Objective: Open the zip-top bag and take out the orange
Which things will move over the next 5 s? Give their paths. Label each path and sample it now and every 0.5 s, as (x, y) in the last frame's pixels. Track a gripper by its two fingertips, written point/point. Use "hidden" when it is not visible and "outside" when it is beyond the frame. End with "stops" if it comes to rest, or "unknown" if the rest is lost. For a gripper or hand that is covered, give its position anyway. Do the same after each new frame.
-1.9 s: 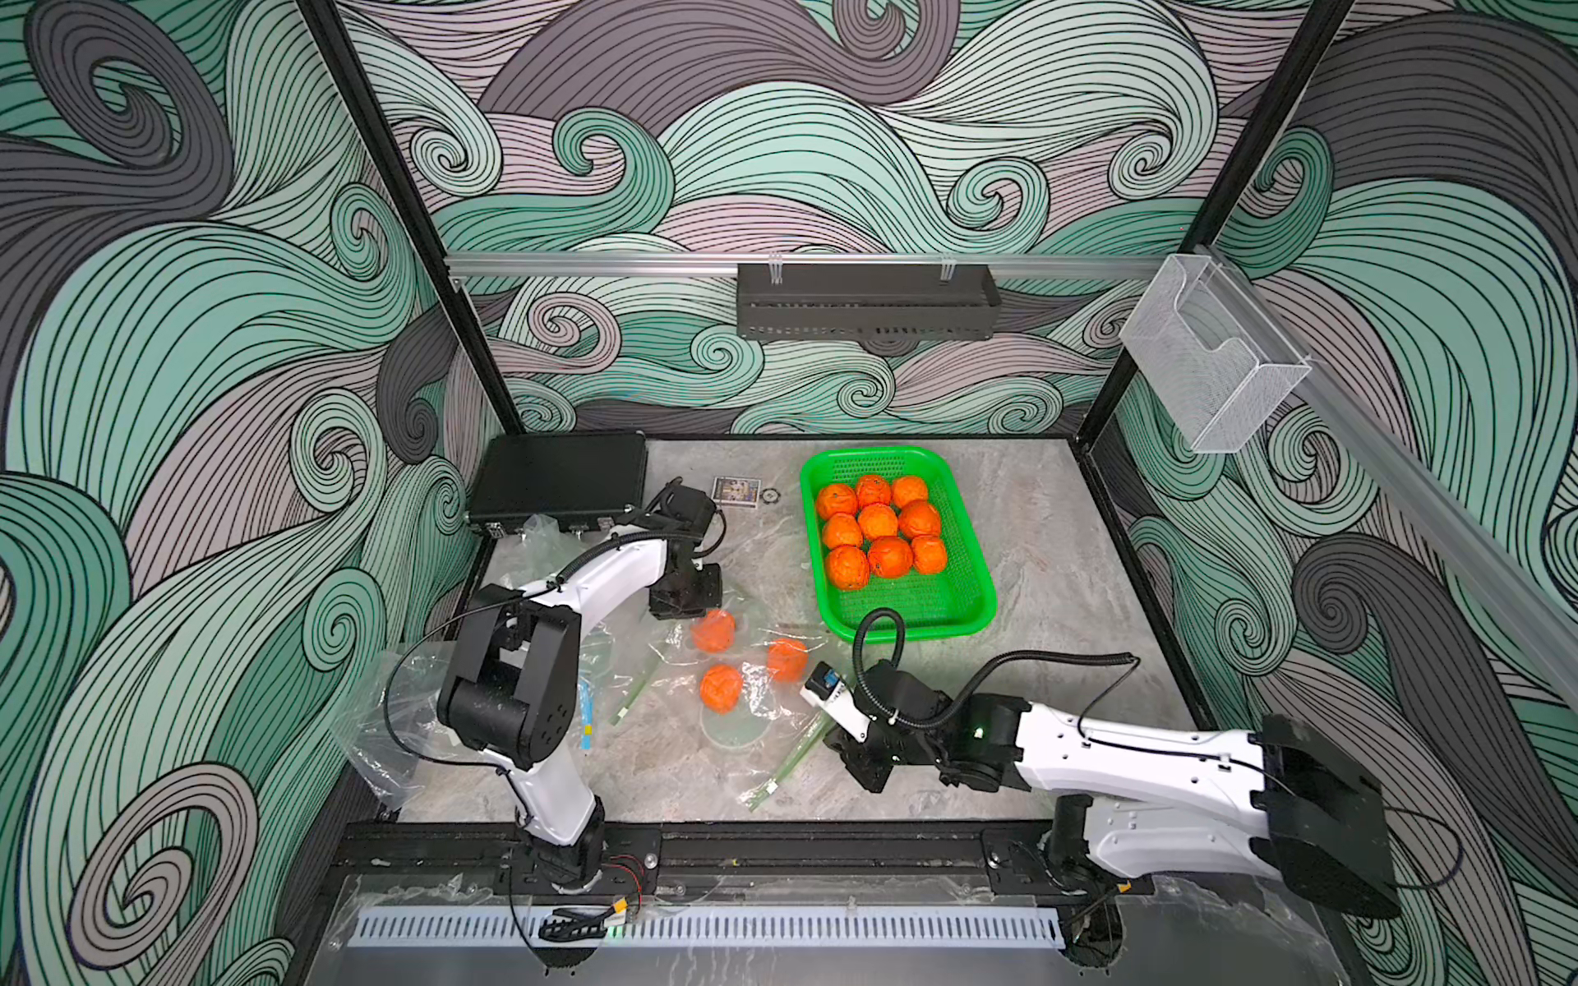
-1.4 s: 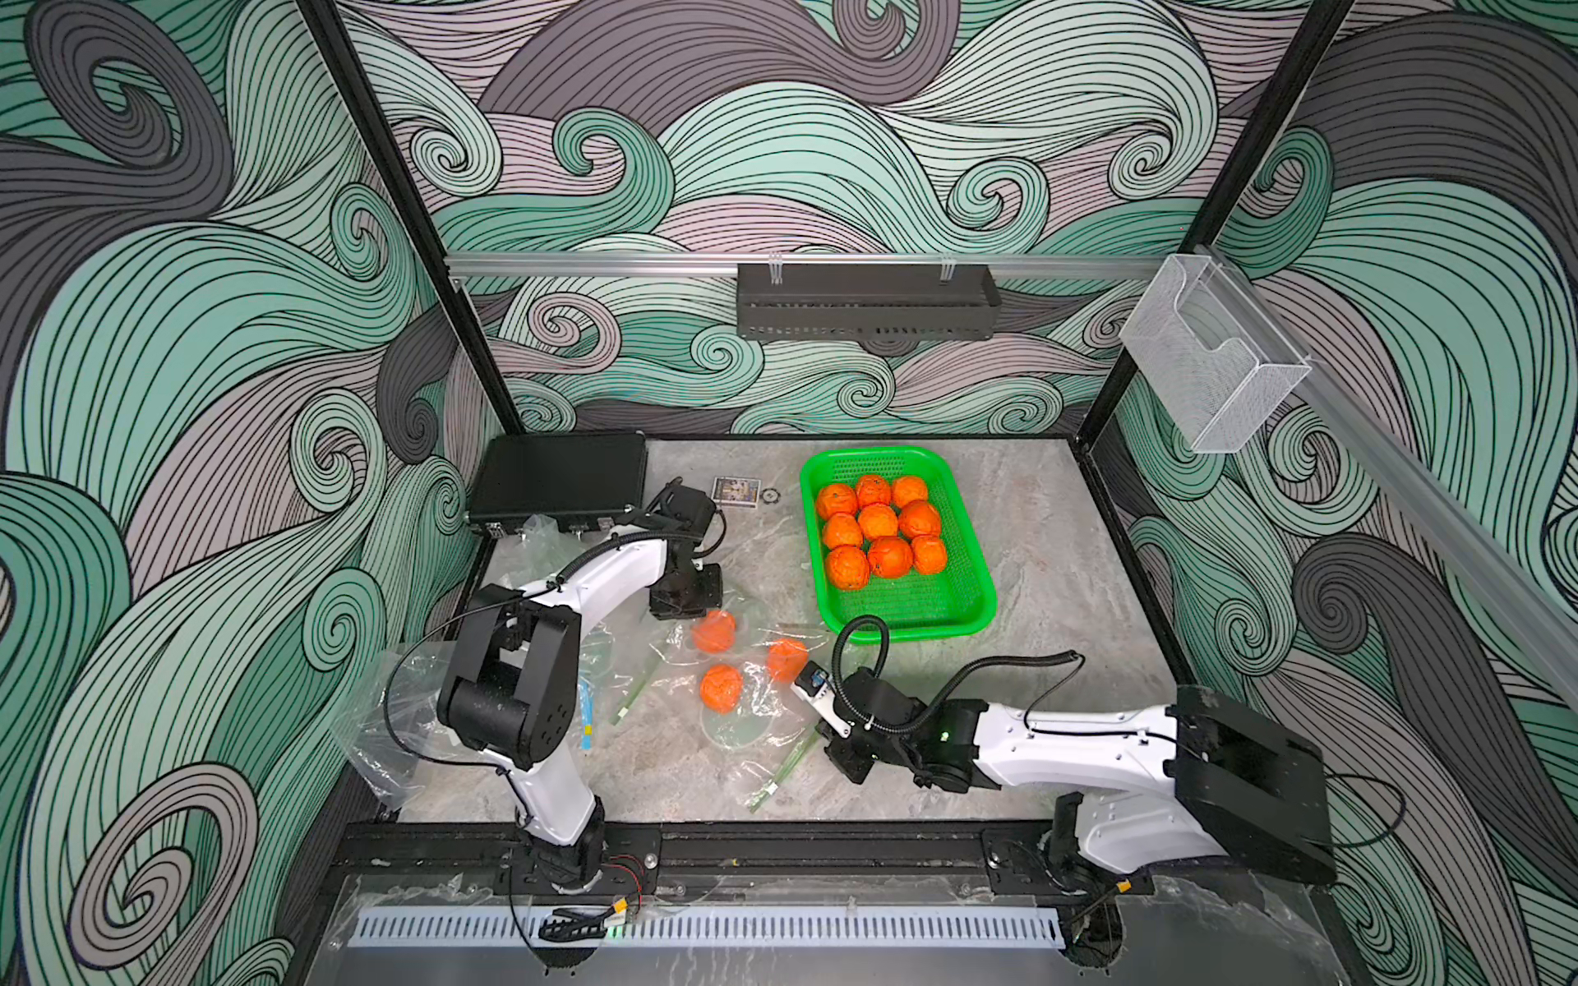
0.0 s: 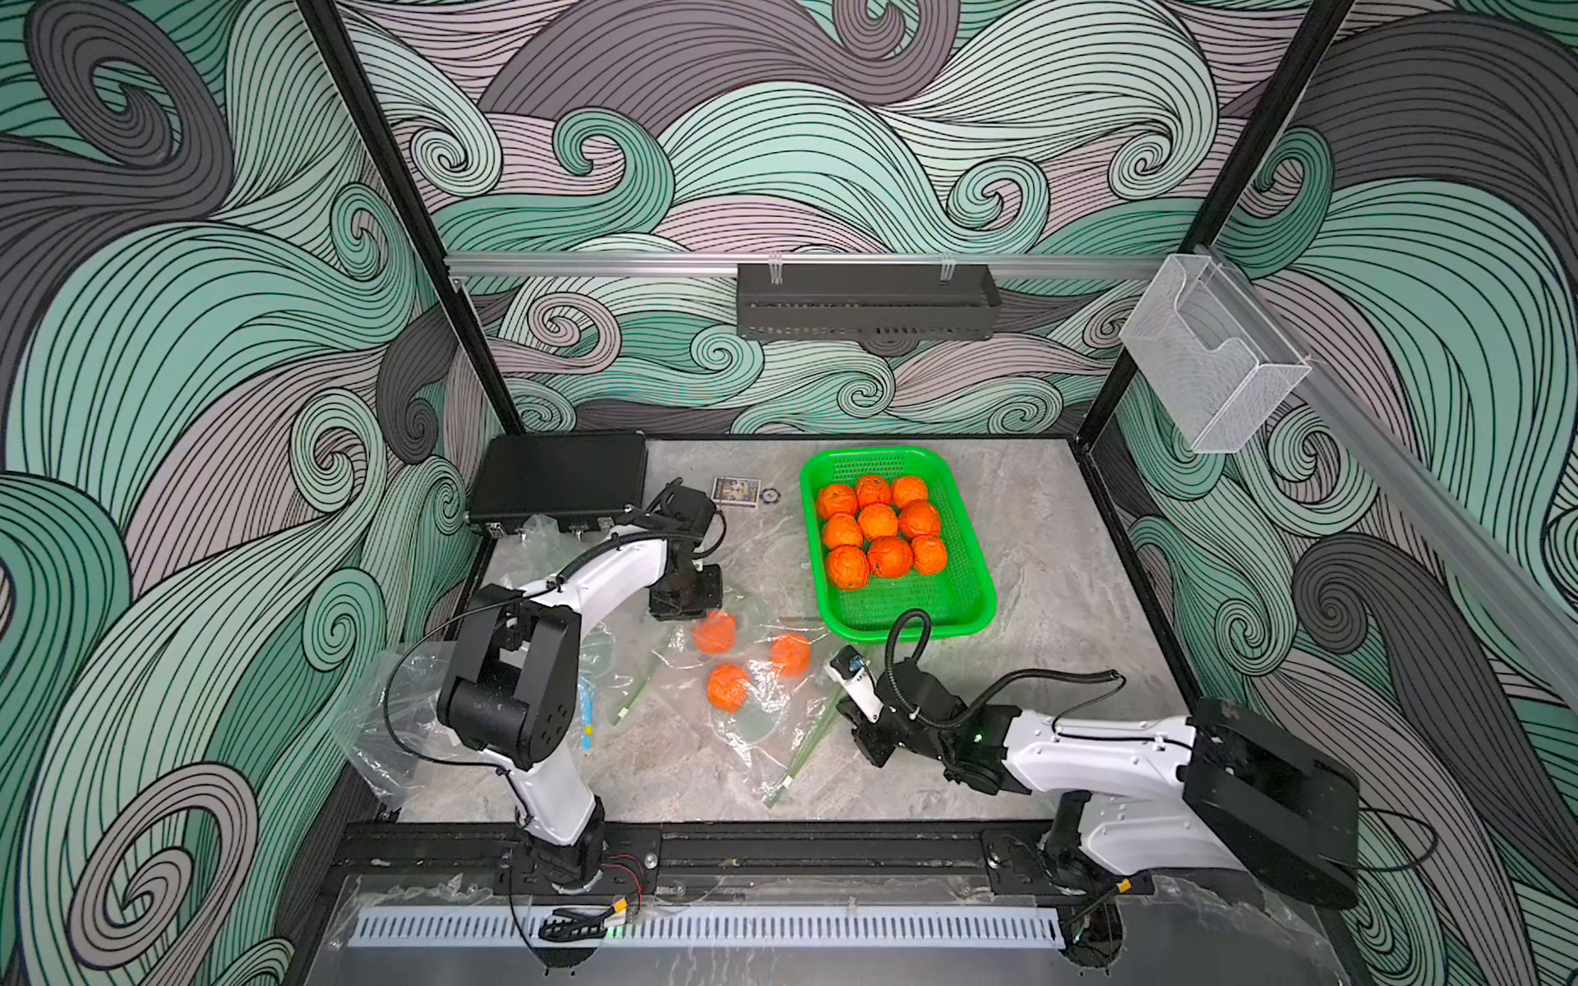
clear zip-top bag with green seal: (757, 695) (748, 693) (743, 693) (750, 695) (752, 697) (749, 692) (743, 675) (738, 666) (740, 681) (742, 695) (744, 701)
orange: (727, 688) (727, 688) (727, 688) (722, 693) (722, 692) (716, 681) (709, 663) (706, 655) (711, 676) (715, 698) (726, 716)
orange: (713, 631) (713, 631) (712, 633) (705, 644) (705, 645) (706, 636) (709, 616) (713, 608) (715, 631) (718, 653) (719, 672)
robot's left gripper: (703, 615)/(704, 615) (703, 616)/(703, 615) (702, 617)/(703, 616) (672, 614)/(718, 609) (685, 642)/(729, 632) (681, 637)/(717, 629) (682, 602)/(728, 590) (691, 592)/(731, 583) (711, 580)/(718, 579) (702, 633)/(708, 631) (702, 652)/(703, 652)
robot's right gripper: (839, 708)/(841, 706) (824, 699)/(825, 697) (797, 695)/(801, 689) (818, 714)/(823, 706) (817, 713)/(823, 704) (817, 713)/(823, 704) (816, 713)/(823, 704) (814, 715)/(821, 706) (813, 717)/(820, 708) (809, 700)/(814, 691) (811, 724)/(812, 721)

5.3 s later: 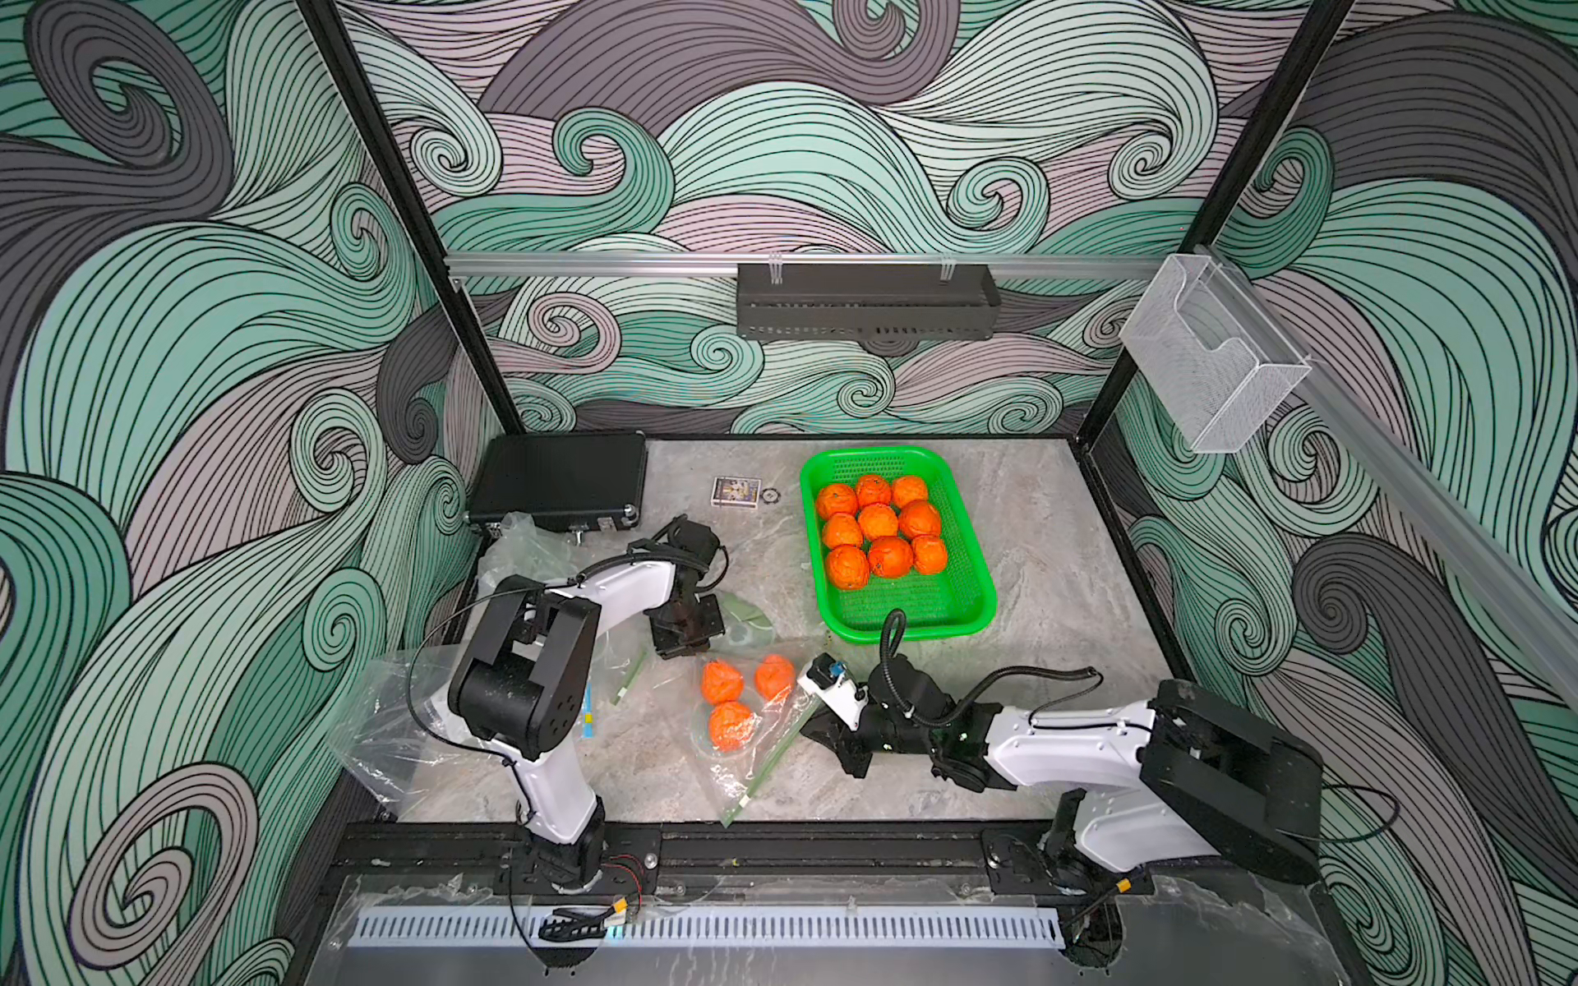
orange: (774, 678) (776, 672) (779, 667) (783, 659) (785, 662) (802, 653) (841, 634) (895, 572) (895, 589) hidden (858, 600)
orange: (732, 727) (737, 724) (741, 720) (754, 709) stops
robot's right gripper: (801, 731)/(802, 727) (776, 712)/(782, 702) (759, 701)/(771, 683) (783, 692)/(811, 662) (760, 651)/(799, 624) (777, 663)/(802, 642) (826, 643)/(849, 619) (881, 578)/(910, 571) (883, 591)/(912, 585) (864, 589)/(891, 585) (839, 597)/(873, 590)

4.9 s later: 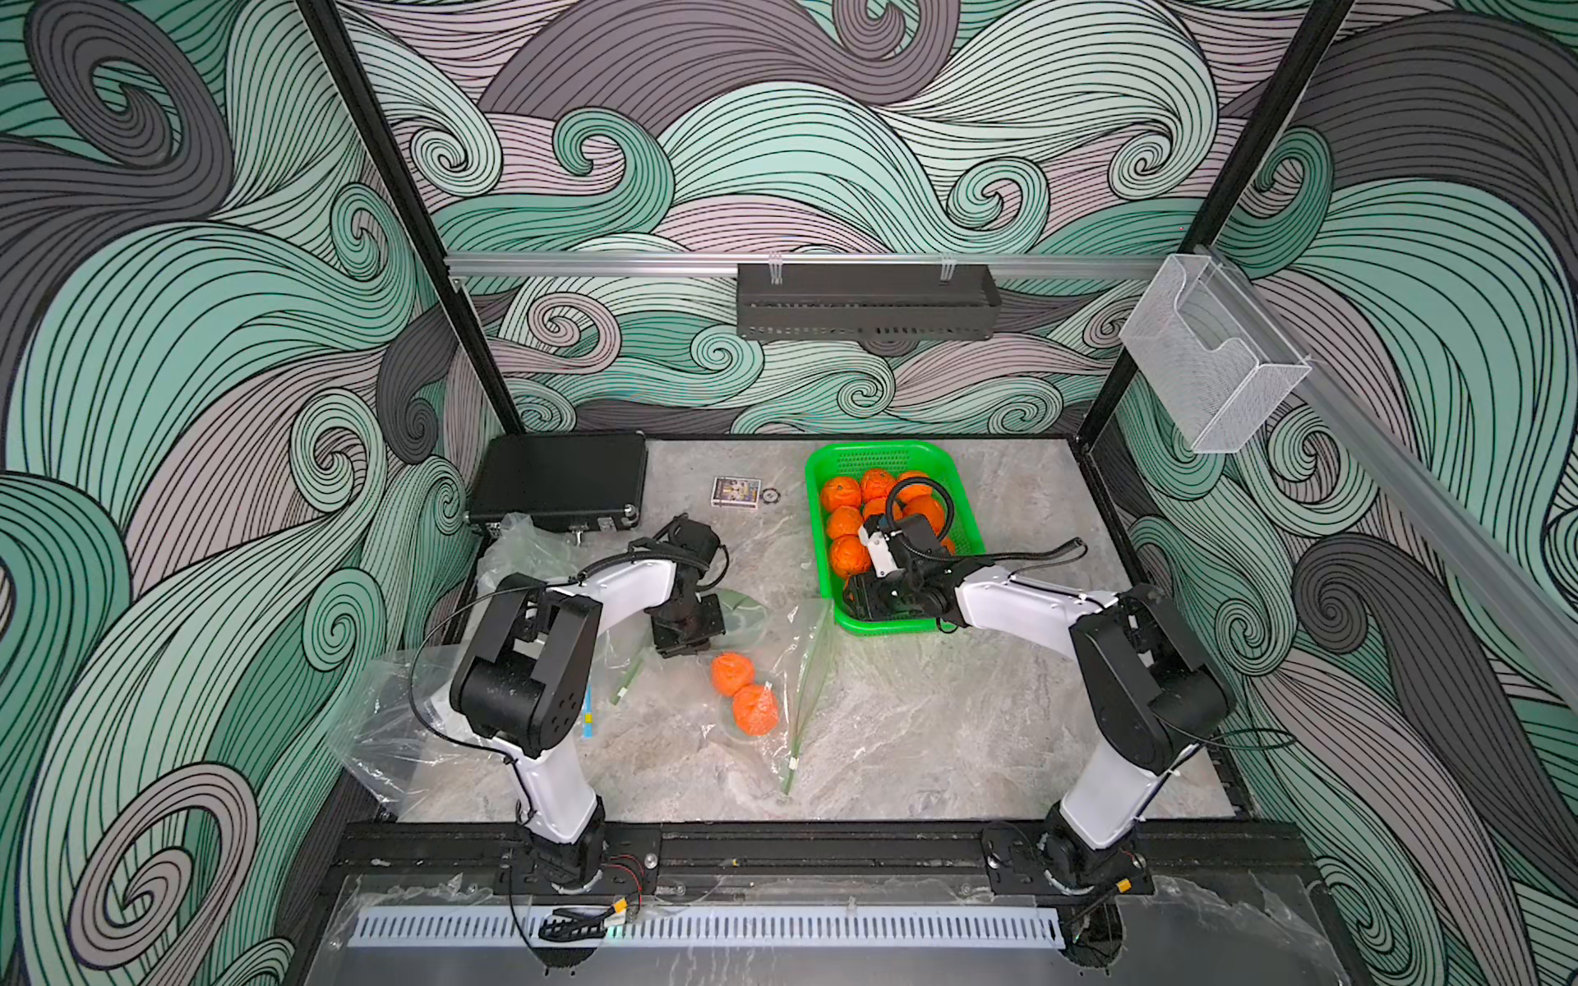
clear zip-top bag with green seal: (762, 685) (762, 685) (761, 686) (753, 690) (734, 698) (723, 700) (729, 699) (749, 696) stops
orange: (754, 710) (754, 710) (754, 710) (752, 712) (744, 721) (742, 728) (764, 722) (832, 668) (907, 584) (904, 602) (901, 606)
robot's right gripper: (845, 597)/(874, 591) (848, 582)/(886, 573) (836, 659)/(838, 656) (801, 678)/(805, 673) (754, 728)/(766, 692) (735, 753)/(742, 716) (758, 742)/(766, 711) (824, 674)/(840, 650) (895, 591)/(921, 587) (891, 605)/(916, 602) (881, 602)/(918, 598)

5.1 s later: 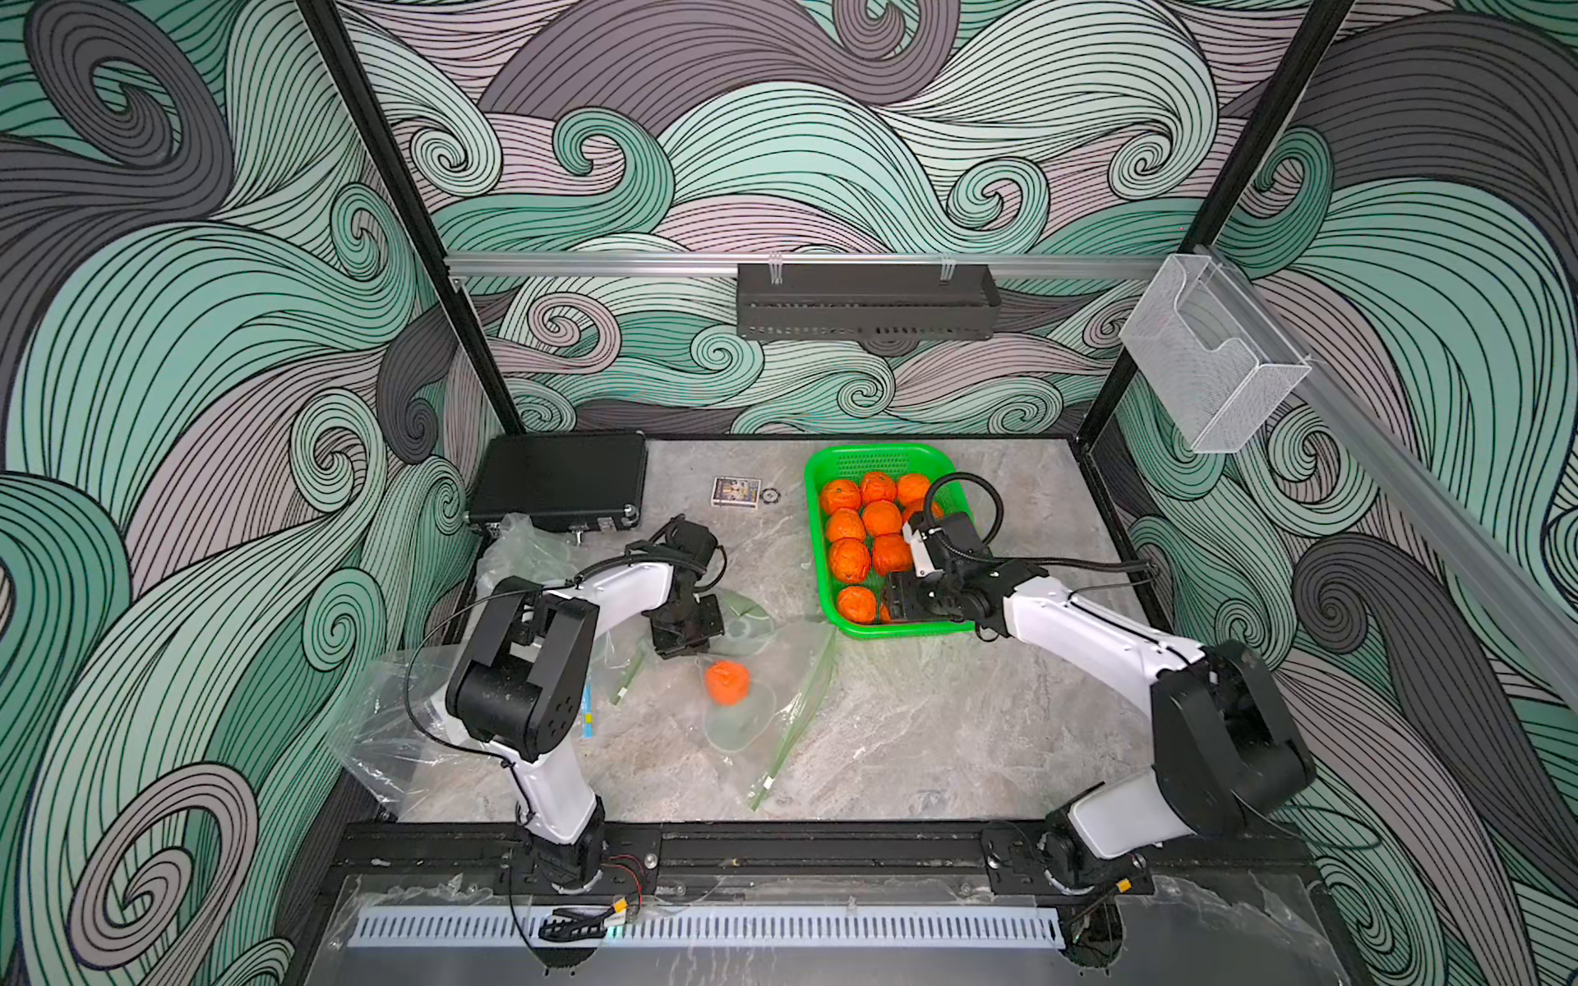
clear zip-top bag with green seal: (757, 698) (757, 698) (748, 698) (734, 695) (720, 692) (730, 690) (751, 692) (759, 695) (759, 695) (754, 692) (733, 671)
orange: (727, 683) (727, 683) (727, 683) (721, 683) (710, 683) (741, 677) (815, 644) (899, 600) (941, 598) stops
robot's left gripper: (703, 652)/(703, 652) (703, 652)/(703, 652) (703, 652)/(703, 652) (703, 652)/(703, 652) (703, 652)/(703, 652) (703, 652)/(703, 651) (701, 651)/(702, 651) (701, 651)/(701, 651) (701, 651)/(701, 651) (698, 648)/(703, 647) (664, 568)/(703, 556)
robot's right gripper: (884, 595)/(922, 591) (852, 650)/(855, 647) (798, 700)/(801, 695) (753, 713)/(768, 676) (712, 707)/(726, 664) (732, 698)/(742, 671) (805, 667)/(820, 644) (913, 585)/(939, 579) (936, 595)/(965, 592) (925, 592)/(967, 589) (952, 543)/(1003, 543)

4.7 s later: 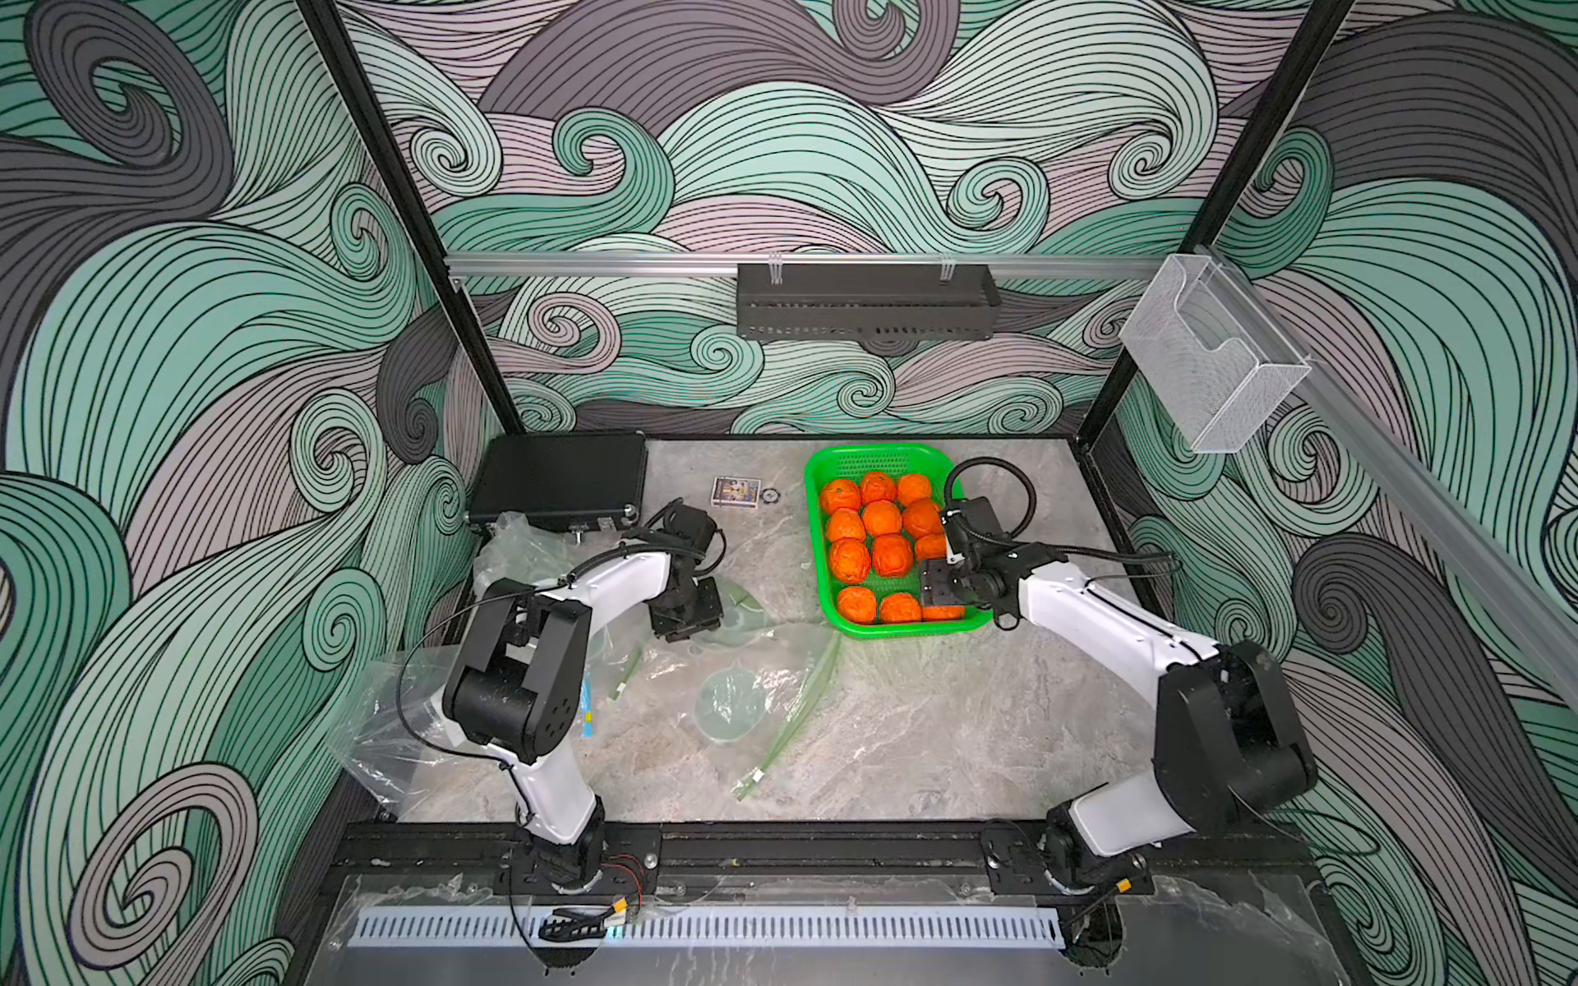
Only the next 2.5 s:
clear zip-top bag with green seal: (750, 690) (722, 658) stops
robot's left gripper: (688, 633)/(711, 626) (627, 552)/(688, 539) (586, 581)/(646, 575) (574, 583)/(625, 577) (580, 574)/(638, 571) (577, 564)/(633, 559)
robot's right gripper: (927, 582)/(972, 579) (1003, 526)/(1062, 536) (1055, 570)/(1113, 594) (1032, 577)/(1086, 596) (991, 570)/(1047, 577) (991, 562)/(1050, 568)

